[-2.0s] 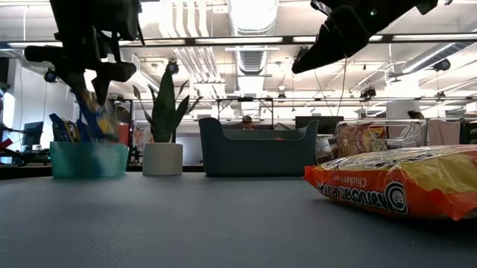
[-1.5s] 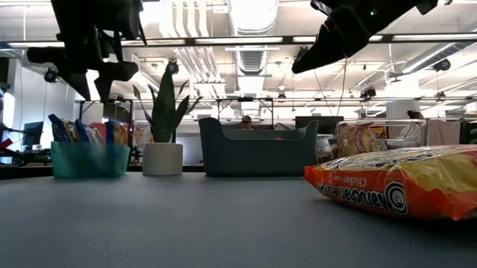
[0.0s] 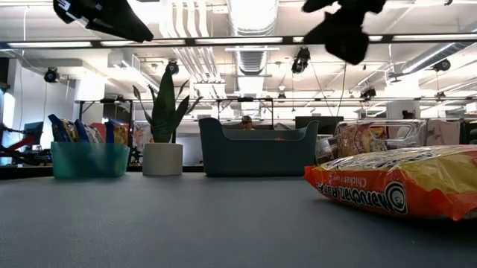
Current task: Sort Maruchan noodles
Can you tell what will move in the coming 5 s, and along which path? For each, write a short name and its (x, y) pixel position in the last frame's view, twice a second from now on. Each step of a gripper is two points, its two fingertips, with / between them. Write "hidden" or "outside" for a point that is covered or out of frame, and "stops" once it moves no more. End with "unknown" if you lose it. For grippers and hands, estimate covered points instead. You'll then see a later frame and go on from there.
orange chicken ramen packet: (406, 182) (406, 182) (406, 182) (397, 180) (382, 178) (370, 176) (370, 176) (352, 177) (325, 179) stops
robot's left gripper: (143, 37)/(150, 36) (155, 56)/(160, 56) (162, 36)/(163, 39) (139, 61)/(130, 63) (143, 59)/(135, 61) (145, 57)/(138, 59) (152, 49)/(144, 49) (153, 49)/(145, 49) (153, 49)/(145, 49) (153, 48)/(145, 48) (184, 21)/(172, 16)
robot's right gripper: (303, 14)/(302, 40) (444, 97)/(437, 117) outside outside outside (313, 114)/(313, 114) (409, 131)/(409, 131) (336, 143)/(336, 143) (386, 159)/(386, 159) (342, 142)/(342, 142) (376, 144)/(376, 144)

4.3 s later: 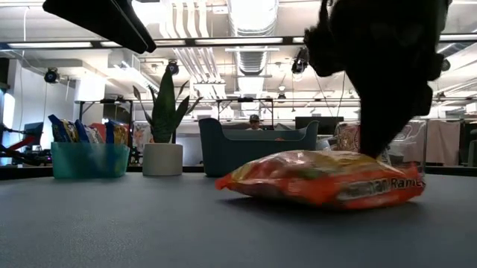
orange chicken ramen packet: (323, 179) (326, 180) (326, 180) (326, 180) (329, 180) (334, 180) stops
robot's left gripper: (153, 49)/(145, 49) (162, 34)/(151, 30) (220, 59)/(216, 58) (241, 139)/(241, 139) (234, 149)/(234, 149) (234, 195)/(234, 195) (230, 184)/(230, 184) (259, 147)/(259, 147) (254, 185)/(254, 185) (253, 187)/(253, 187) (247, 193)/(247, 193)
robot's right gripper: (371, 162)/(371, 162) (363, 134)/(363, 134) (392, 176)/(392, 176) (383, 161)/(383, 161) (383, 148)/(393, 161) (361, 144)/(377, 164) (350, 141)/(369, 168) (357, 115)/(374, 145) (367, 138)/(385, 170) (353, 130)/(371, 172) (362, 142)/(381, 181)

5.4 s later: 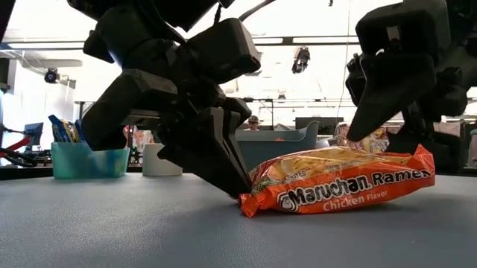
orange chicken ramen packet: (336, 180) (336, 171) (336, 169) (336, 170) (336, 170) (332, 156) (313, 94) (276, 56) (272, 69) (247, 93) (236, 115)
robot's left gripper: (244, 197)/(244, 197) (245, 196)/(245, 196) (245, 195)/(245, 195) (241, 186)/(240, 186) (221, 169)/(213, 171) (198, 100)/(189, 98) outside outside (148, 6)/(143, 7) outside (133, 7)/(129, 6)
robot's right gripper: (354, 140)/(373, 180) (330, 141)/(344, 184) (336, 144)/(347, 181) (336, 144)/(348, 181) (337, 145)/(348, 181) (338, 140)/(344, 163) (316, 75)/(321, 100) (287, 44)/(292, 61) (279, 52)/(286, 61) (252, 83)/(258, 89) (238, 104)/(245, 110)

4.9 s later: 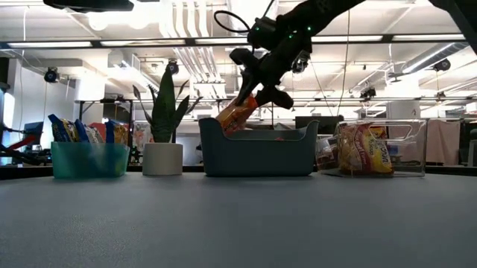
orange chicken ramen packet: (236, 115) (237, 118) (244, 136) (244, 136) (241, 138) (232, 138) stops
dark teal plastic bin: (258, 150) (258, 150) (258, 150) (258, 150) (256, 150) (247, 150) stops
robot's left gripper: (133, 7)/(129, 6) (133, 7)/(129, 5) (133, 6)/(129, 5) (133, 6)/(129, 5) (134, 5)/(130, 4) (133, 5)/(130, 4) (133, 6)/(130, 4) (135, 0)/outside outside stops
robot's right gripper: (238, 104)/(245, 110) (239, 104)/(248, 112) (251, 102)/(260, 110) (252, 110)/(260, 114) (247, 136)/(250, 137) (238, 129)/(241, 130) (253, 75)/(256, 77) (324, 54)/(328, 57) outside outside outside

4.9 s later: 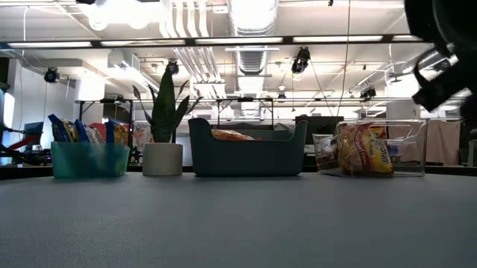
blue soy sauce ramen packet: hidden hidden hidden (394, 180) (277, 183) (275, 183) (275, 183) (275, 183) (269, 183) (237, 182) (212, 181)
robot's left gripper: outside outside outside outside outside (141, 12)/(137, 2) (164, 55)/(161, 45) (169, 73)/(167, 64) (185, 104)/(184, 98) (191, 98)/(189, 91) (164, 136)/(160, 130)
robot's right gripper: outside (419, 125)/(422, 127) outside (434, 165)/(438, 170) (324, 89)/(325, 95) (360, 156)/(358, 158) (338, 157)/(339, 163) (328, 152)/(320, 160) (359, 179)/(348, 182) (294, 170)/(288, 174) (268, 158)/(269, 158)

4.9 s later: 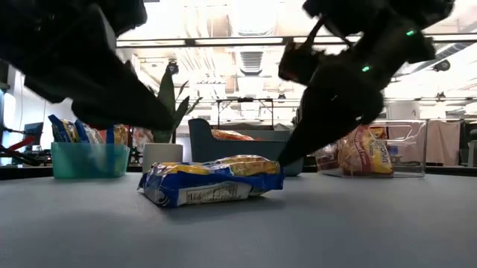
blue soy sauce ramen packet: (212, 181) (212, 181) (204, 180) (195, 180) (194, 181) (195, 181) (202, 179) (203, 179) (204, 179) (210, 179) (216, 178)
robot's left gripper: (172, 123)/(168, 115) (134, 181)/(131, 180) (165, 162)/(168, 164) (170, 137)/(169, 135) (149, 162)/(144, 157) (139, 174)/(134, 171) (147, 152)/(147, 152) (119, 161)/(119, 154) (127, 172)/(136, 158) (134, 186)/(149, 171) (144, 170)/(156, 156)
robot's right gripper: (276, 162)/(276, 162) (259, 153)/(261, 153) (271, 159)/(272, 160) (274, 160)/(276, 159) (247, 157)/(250, 157) (253, 174)/(255, 175) (264, 171)/(265, 174) (279, 161)/(279, 163) (265, 178)/(266, 178) (262, 181)/(263, 181) (266, 183)/(268, 184)

